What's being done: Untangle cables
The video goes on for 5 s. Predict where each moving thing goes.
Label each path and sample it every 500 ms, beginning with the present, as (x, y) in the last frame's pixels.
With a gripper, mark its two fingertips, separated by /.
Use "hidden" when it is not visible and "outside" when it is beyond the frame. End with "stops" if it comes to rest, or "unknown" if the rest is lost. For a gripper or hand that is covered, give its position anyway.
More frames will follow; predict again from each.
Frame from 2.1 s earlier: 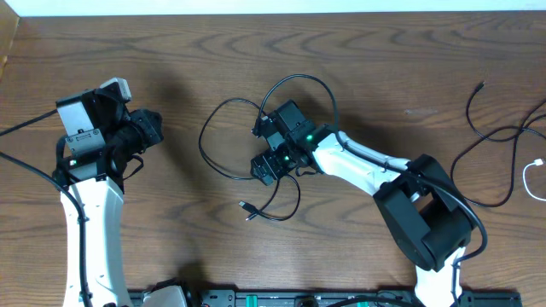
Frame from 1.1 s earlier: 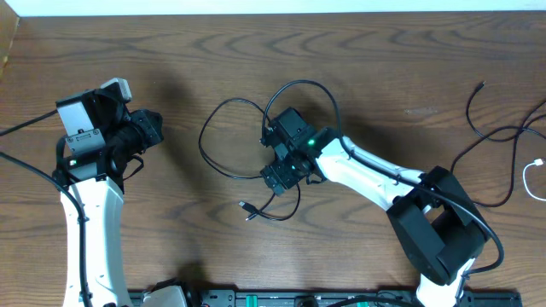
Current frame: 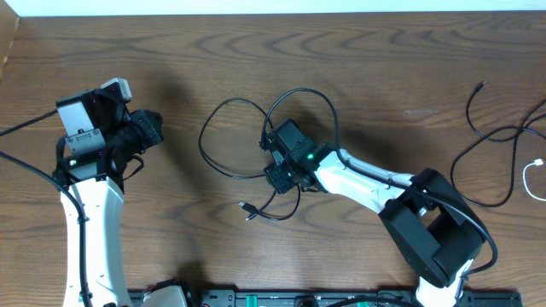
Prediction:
black USB cable: (251, 162) (247, 154) (283, 134) (392, 92) hidden (537, 138) (531, 124) (518, 121) (509, 121) stops
robot's left gripper: (153, 118)/(159, 116) (153, 118)/(159, 116) (153, 119)/(159, 116) (153, 119)/(159, 116) (153, 119)/(159, 116) (154, 119)/(159, 117) (182, 115)/(188, 114) (202, 113)/(208, 113) (189, 105)/(196, 106) (189, 118)/(196, 120) (195, 123)/(201, 124)
robot's right gripper: (268, 180)/(283, 170) (276, 176)/(276, 176) (301, 126)/(301, 126) (533, 57)/(533, 57) outside outside outside outside outside (459, 104)/(488, 111) (457, 113)/(468, 113)

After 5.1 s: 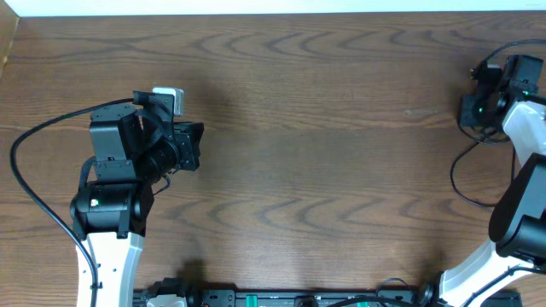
black USB cable: (509, 121) (509, 121) (509, 121) (522, 126) (529, 130) hidden hidden hidden hidden hidden hidden
long black cable: (500, 146) (500, 146) (500, 146) (506, 167) (520, 194) (532, 210) stops
robot's left gripper: (195, 124)/(201, 125) (195, 127)/(202, 128) (196, 130)/(203, 130) (196, 130)/(203, 131) (196, 130)/(203, 131) (196, 130)/(203, 131) (196, 130)/(203, 131) (193, 128)/(206, 130) (161, 128)/(181, 131) (153, 134)/(176, 137) (153, 134)/(176, 137)
robot's right gripper: (466, 108)/(472, 108) (461, 102)/(461, 102) (448, 107)/(448, 107) (470, 110)/(470, 110) outside outside (490, 129)/(493, 134) (451, 89)/(478, 92) (436, 126)/(477, 109) (428, 239)/(493, 216) (422, 275)/(489, 249)

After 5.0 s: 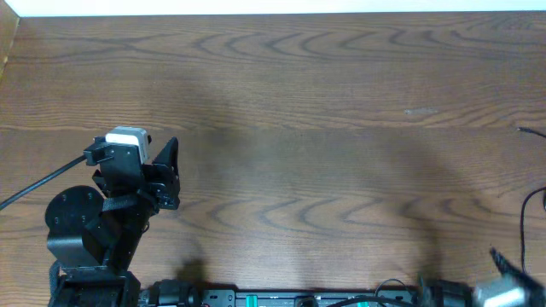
robot's left gripper: (153, 134)/(176, 137) (153, 135)/(176, 138) (153, 135)/(176, 138) (153, 135)/(176, 138) (153, 135)/(176, 138) (153, 136)/(176, 139) (154, 137)/(177, 139) (153, 156)/(175, 157) (131, 227)/(176, 220) (148, 191)/(192, 190) (164, 164)/(207, 170)
robot's right gripper: (422, 275)/(489, 249) outside (430, 224)/(509, 206) (448, 160)/(516, 158) (444, 157)/(501, 161) (431, 167)/(476, 176) stops

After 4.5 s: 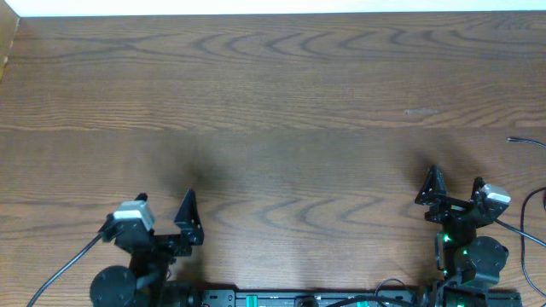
robot's left gripper: (148, 191)/(192, 190) (164, 164)/(207, 170) (161, 163)/(204, 168) (152, 175)/(193, 170) (149, 176)/(189, 170) stops
robot's right gripper: (433, 166)/(474, 177) (433, 166)/(474, 177) (433, 166)/(474, 177) (433, 166)/(474, 177) (433, 166)/(474, 177) (433, 166)/(474, 177) (430, 166)/(471, 176) (393, 173)/(434, 170) (392, 176)/(438, 167) stops

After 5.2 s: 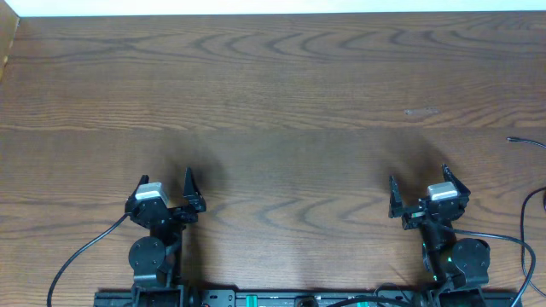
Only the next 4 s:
robot's left gripper: (148, 176)/(189, 170) (157, 174)/(197, 171) (162, 175)/(199, 171) (160, 173)/(202, 174) stops

